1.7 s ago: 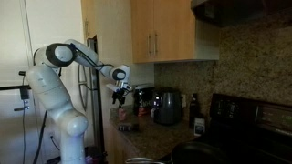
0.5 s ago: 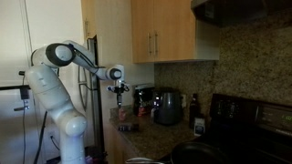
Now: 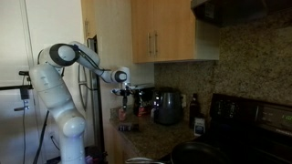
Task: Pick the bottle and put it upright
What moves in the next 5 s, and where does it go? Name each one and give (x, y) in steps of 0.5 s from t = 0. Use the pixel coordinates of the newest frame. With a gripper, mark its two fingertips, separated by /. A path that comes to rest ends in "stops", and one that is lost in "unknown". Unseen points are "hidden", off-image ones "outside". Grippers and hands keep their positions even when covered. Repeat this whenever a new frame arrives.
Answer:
gripper: (126, 110)/(126, 108) (133, 116)/(135, 113) (134, 121)/(136, 117) (135, 124)/(136, 119) (134, 126)/(135, 121) (134, 129)/(136, 124) (133, 129)/(136, 124) (136, 131)/(140, 126) (135, 130)/(139, 124) (134, 129)/(136, 126) (135, 129)/(136, 126)

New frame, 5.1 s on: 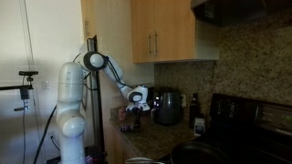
small dark bottle: (130, 128) (139, 123) (142, 127) (142, 127) (142, 127) (142, 127) (142, 127) (142, 127) (142, 126) (142, 122) (140, 113)
gripper: (137, 127)/(138, 124) (143, 113)/(143, 111) (143, 110)/(143, 107) (145, 115)/(145, 111) (146, 117)/(147, 113) (145, 123)/(145, 119) (145, 128)/(144, 123) (148, 131)/(147, 127) (148, 129)/(147, 126) (147, 124)/(147, 121) (145, 112)/(144, 110)

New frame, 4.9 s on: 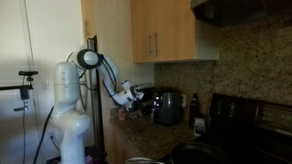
small dark bottle: (140, 113) (140, 109) (139, 104) (138, 102) (139, 100) (140, 98) (140, 98) (139, 99) (138, 101) (137, 106) (135, 107)
gripper: (145, 114)/(144, 111) (145, 111)/(143, 108) (144, 101)/(142, 99) (143, 98)/(141, 96) (143, 97)/(141, 95) (145, 92)/(142, 91) (145, 92)/(142, 91) (144, 93)/(141, 92) (142, 95)/(139, 94) (142, 105)/(139, 104) (141, 101)/(138, 100)

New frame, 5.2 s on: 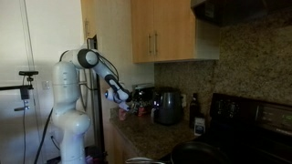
small dark bottle: (135, 105) (134, 106) (136, 111) (136, 111) (137, 111) (138, 111) (141, 113) stops
gripper: (140, 101)/(137, 100) (140, 101)/(137, 100) (142, 106)/(139, 105) (141, 107)/(139, 106) (143, 106)/(141, 105) (143, 106)/(140, 105) (146, 110)/(143, 109) stops

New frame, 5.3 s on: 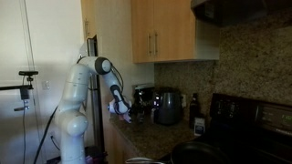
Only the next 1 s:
gripper: (145, 112)/(141, 110) (141, 118)/(138, 115) (137, 121)/(133, 118)

